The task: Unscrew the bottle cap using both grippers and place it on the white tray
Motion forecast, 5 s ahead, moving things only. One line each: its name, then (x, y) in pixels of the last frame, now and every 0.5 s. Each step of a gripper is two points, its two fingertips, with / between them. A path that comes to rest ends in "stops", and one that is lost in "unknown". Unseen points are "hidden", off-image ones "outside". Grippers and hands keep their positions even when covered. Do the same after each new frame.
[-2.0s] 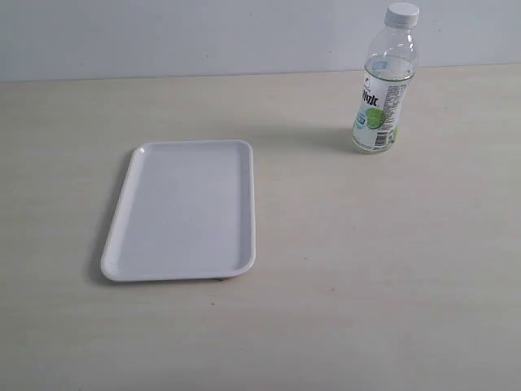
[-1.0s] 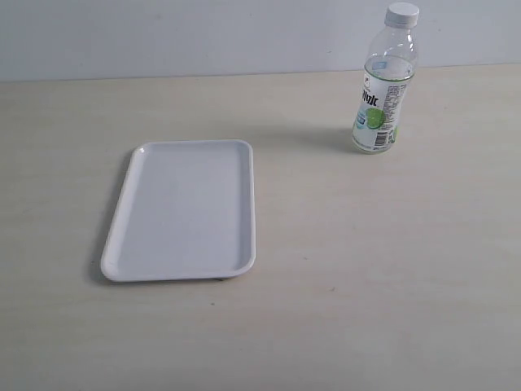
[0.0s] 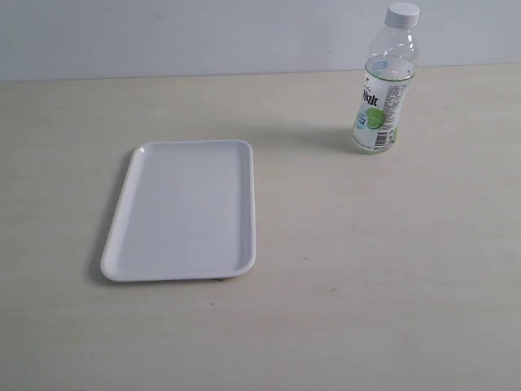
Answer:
clear plastic bottle with lime label: (385, 85) (385, 85) (385, 85) (385, 85) (385, 85) (380, 87) (374, 88) (359, 96) (356, 99) (353, 101) (333, 104)
white bottle cap: (402, 15) (402, 15) (402, 15) (402, 15) (402, 15) (397, 17) (391, 18) (368, 27) (362, 31) (358, 34) (326, 41)
robot's right gripper: outside outside (380, 115)/(441, 88) (366, 113)/(426, 91) (359, 112)/(415, 90) (340, 112)/(389, 92) (340, 110)/(369, 96) (323, 129)/(346, 105) (319, 136)/(339, 109) (323, 134)/(345, 108) (308, 141)/(327, 111)

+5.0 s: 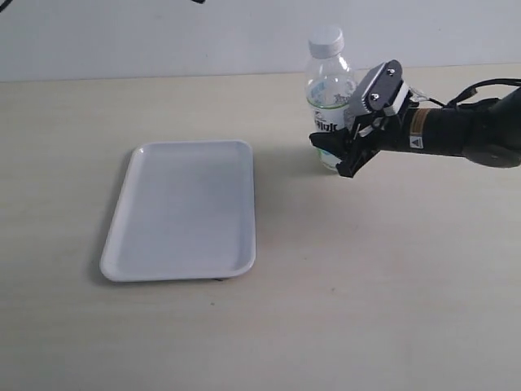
clear plastic bottle with lime label: (333, 104) (314, 108) stops
white bottle cap: (326, 41) (303, 49) (303, 50) (302, 52) (301, 54) stops
robot's left gripper: outside outside/(283, 15) (270, 16)/(320, 39) (268, 33)/(315, 58) (271, 41)/(317, 65) (282, 45)/(319, 61) (282, 60)/(317, 76) (283, 42)/(321, 58) (282, 44)/(319, 60) (281, 50)/(317, 66) (283, 54)/(314, 68)
robot's right gripper: (308, 141)/(327, 111) (297, 146)/(315, 114) stops

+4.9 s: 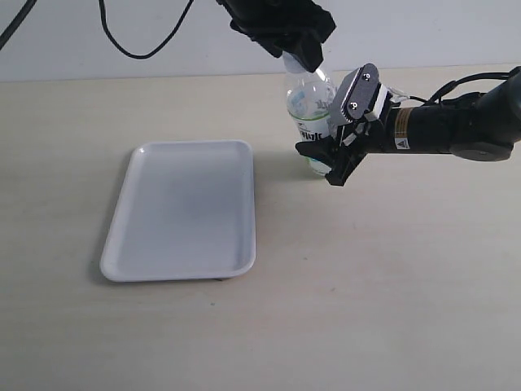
robot's left gripper: (281, 53)/(316, 68) (283, 54)/(314, 68) (284, 54)/(313, 67) (283, 56)/(314, 65) (278, 63)/(313, 62) (281, 73)/(318, 60) (281, 73)/(318, 59) (268, 39)/(328, 44) (267, 38)/(318, 59) (271, 43)/(321, 63) (280, 53)/(309, 64)

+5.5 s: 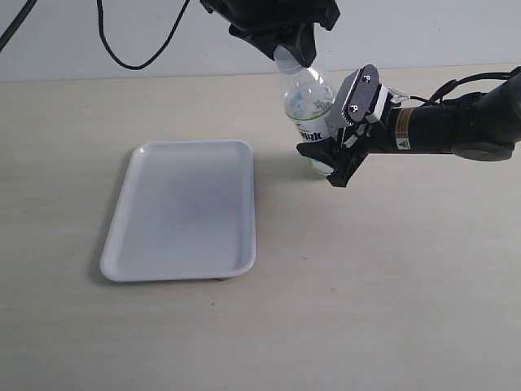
robot's left gripper: (278, 56)/(310, 62) (273, 69)/(310, 61) (275, 69)/(312, 62) (254, 47)/(319, 58) (258, 40)/(317, 55) (261, 45)/(316, 59) (272, 47)/(305, 56) (275, 49)/(308, 55) (272, 57)/(308, 53) (273, 63)/(310, 51) (276, 68)/(311, 48)

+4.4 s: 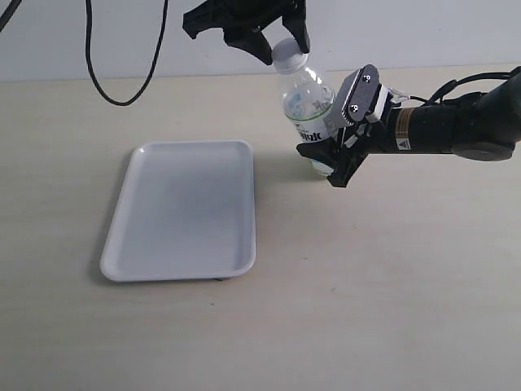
white bottle cap: (289, 55) (291, 55) (294, 56) (296, 55) (298, 53) (299, 53) (300, 53) (302, 52) (302, 51) (300, 51) (292, 52)
robot's left gripper: (272, 62)/(309, 51) (276, 67)/(311, 48) (280, 71)/(313, 48) (282, 71)/(317, 49) (275, 70)/(339, 39) (265, 29)/(324, 49) (279, 26)/(328, 57) (287, 45)/(322, 67) (290, 43)/(316, 60) (288, 45)/(316, 58) (274, 54)/(309, 55)

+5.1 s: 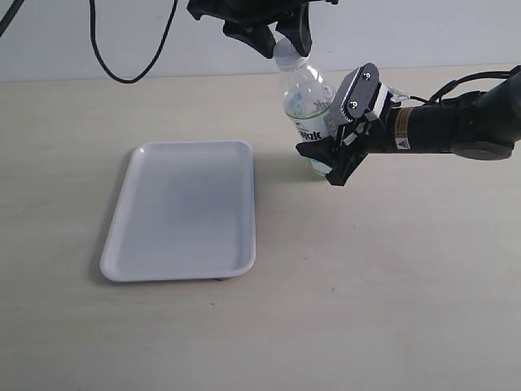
robot's left gripper: (272, 56)/(308, 54) (272, 63)/(308, 49) (273, 66)/(308, 47) (261, 71)/(315, 45) (256, 44)/(322, 47) (267, 30)/(319, 58) (284, 31)/(322, 51) (283, 42)/(323, 64) (283, 40)/(323, 62) (284, 38)/(324, 60) (284, 29)/(325, 51)

